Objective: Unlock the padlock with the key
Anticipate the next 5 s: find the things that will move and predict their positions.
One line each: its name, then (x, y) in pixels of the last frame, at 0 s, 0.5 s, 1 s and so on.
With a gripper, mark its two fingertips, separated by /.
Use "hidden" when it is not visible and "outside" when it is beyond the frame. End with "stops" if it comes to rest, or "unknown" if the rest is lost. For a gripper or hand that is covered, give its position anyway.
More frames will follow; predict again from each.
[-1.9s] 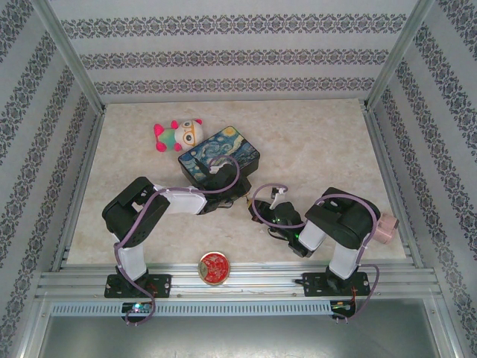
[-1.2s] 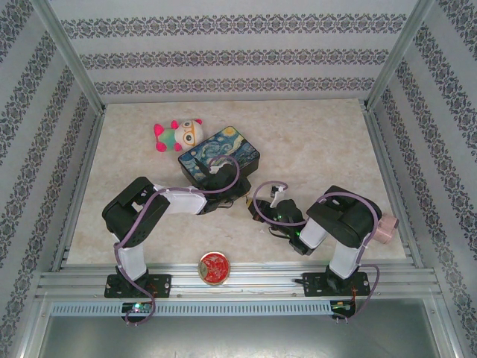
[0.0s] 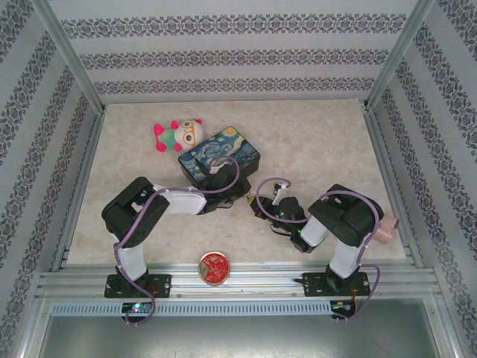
robot's left gripper: (243, 189)/(247, 186) (243, 189)/(247, 186) (242, 189)/(247, 186) (242, 189)/(246, 186) (241, 190)/(246, 187) (241, 190)/(246, 187) (242, 190)/(246, 188) (239, 193)/(251, 186) (234, 195)/(249, 187) (237, 190)/(246, 184) (235, 188)/(243, 183)
robot's right gripper: (251, 198)/(251, 198) (250, 196)/(250, 196) (248, 195)/(251, 196) (254, 197)/(258, 199) (253, 200)/(257, 203) (249, 201)/(253, 202) (245, 199)/(248, 200) (246, 198)/(246, 198) (246, 197)/(246, 197) (244, 192)/(244, 192) (243, 191)/(243, 191)

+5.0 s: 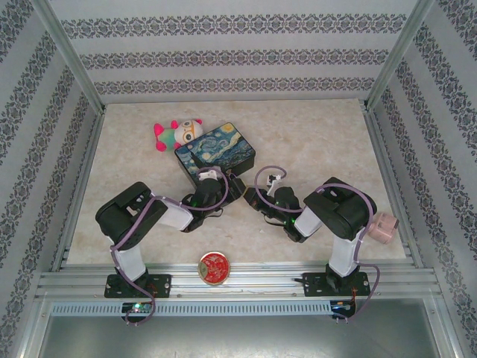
brass padlock: (236, 183) (235, 181) (234, 179) (231, 184) (229, 191) (227, 195) (227, 195) (227, 195) (226, 195) (226, 193) (226, 191)
small metal key: (244, 194) (242, 192) (240, 191) (236, 195) (233, 202) (230, 206) (230, 207) hidden hidden hidden (231, 201)
robot's left gripper: (234, 188)/(243, 183) (232, 181)/(237, 178) (233, 181)/(235, 180) (233, 186)/(234, 185) (228, 194)/(229, 193) stops
robot's right gripper: (243, 191)/(243, 191) (240, 188)/(241, 188) (239, 188)/(240, 190) (246, 194)/(249, 196) (245, 201)/(249, 201) (239, 210)/(245, 207) (230, 212)/(237, 208) (228, 210)/(234, 206) (229, 208)/(233, 205) (231, 205)/(231, 204) (232, 202)/(233, 202)

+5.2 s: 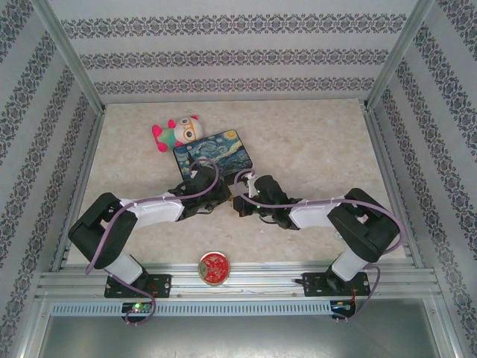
Starry Night tin box: (213, 160) (212, 158) (211, 156) (211, 154) (210, 153) (211, 154) (212, 154) (212, 154) (212, 154) (213, 154) (223, 157)
brass padlock: (226, 190) (226, 188) (227, 186) (225, 185) (223, 184) (221, 182) (219, 180) (219, 180) (219, 180) (221, 180) (228, 183)
robot's left gripper: (228, 194)/(229, 193) (227, 193)/(228, 192) (223, 197)/(235, 189) (218, 192)/(237, 182) (214, 189)/(234, 179) (200, 183)/(222, 175) (168, 163)/(192, 153) (165, 162)/(188, 153) (171, 158)/(194, 151) (177, 157)/(201, 153) (186, 159)/(210, 157)
robot's right gripper: (233, 201)/(233, 201) (232, 199)/(233, 199) (234, 193)/(235, 194) (233, 191)/(234, 191) (232, 193)/(234, 194) (229, 193)/(235, 194) (221, 189)/(231, 188) (219, 192)/(233, 189) (222, 191)/(232, 188) (225, 190)/(231, 189) (229, 195)/(235, 194)

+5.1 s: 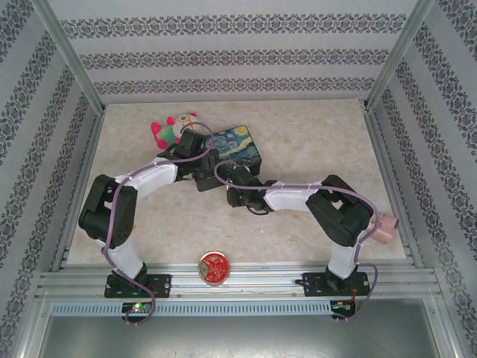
brass padlock: (230, 184) (233, 185) (237, 186) (239, 186) (239, 185) (239, 185) (238, 185) (238, 183) (239, 180) (241, 178) (242, 175)
small metal key: hidden hidden hidden (238, 201) (237, 201) (237, 200) (236, 199) (236, 197) (236, 193) (237, 189) (238, 186)
robot's left gripper: (189, 160)/(213, 158) (195, 172)/(220, 169) (195, 175)/(219, 171) (197, 176)/(221, 172) stops
robot's right gripper: (232, 196)/(237, 196) (237, 198)/(242, 199) (237, 197)/(242, 198) (237, 196)/(241, 198) (236, 194)/(239, 197) (235, 194)/(239, 196) (235, 192)/(238, 195) (235, 190)/(238, 193) (237, 185)/(240, 188) (237, 183)/(240, 185) (240, 178)/(242, 181)

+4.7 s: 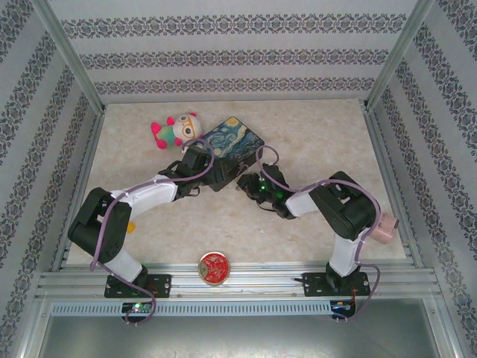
Starry Night tin box: (228, 154) (227, 152) (226, 152) (226, 151) (226, 151) (224, 152) stops
brass padlock: (241, 177) (242, 174) (243, 172) (251, 162) (257, 156) (265, 160) (280, 175) (286, 183) stops
small metal key: (238, 188) (239, 185) (240, 183) (247, 171) (252, 166) hidden hidden hidden hidden (291, 192) (291, 192)
robot's left gripper: (198, 176)/(221, 171) (201, 175)/(221, 171) (201, 175)/(221, 171) (202, 175)/(221, 171) (203, 175)/(221, 171) (201, 175)/(217, 171) (186, 177)/(205, 172) (177, 182)/(201, 177) (174, 183)/(198, 177) (175, 178)/(198, 170) (178, 171)/(198, 163)
robot's right gripper: (239, 181)/(241, 184) (240, 178)/(242, 181) (241, 175)/(243, 178) (244, 171)/(246, 174) (253, 159)/(255, 162) (258, 163)/(261, 166) (278, 180)/(283, 181) (286, 193)/(292, 193) (284, 189)/(293, 188) (281, 183)/(295, 182) (259, 140)/(272, 140)

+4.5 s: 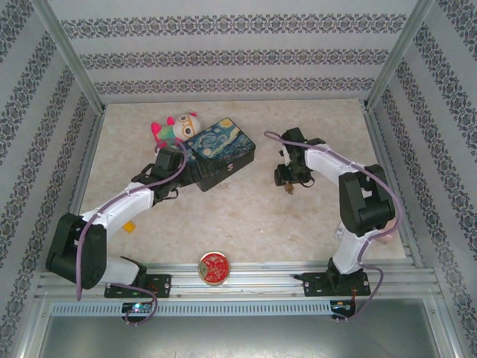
Starry Night tin box: (218, 154) (222, 153) (225, 153) (229, 152) (238, 157) stops
robot's left gripper: (175, 178)/(198, 170) (178, 171)/(198, 163) (183, 166)/(198, 160) (196, 155)/(202, 152) (205, 154)/(212, 151) (189, 147)/(210, 140) (145, 164)/(171, 158) (119, 176)/(146, 166) (124, 175)/(150, 170) (139, 170)/(165, 170) (147, 164)/(171, 167)
robot's right gripper: (281, 183)/(295, 181) (259, 140)/(272, 140) (244, 140)/(251, 141) (258, 150)/(263, 151) (266, 160)/(273, 161) (272, 153)/(283, 155) (306, 161)/(333, 167) (327, 170)/(354, 181) (325, 174)/(352, 182) (325, 172)/(353, 178) (322, 172)/(350, 176)

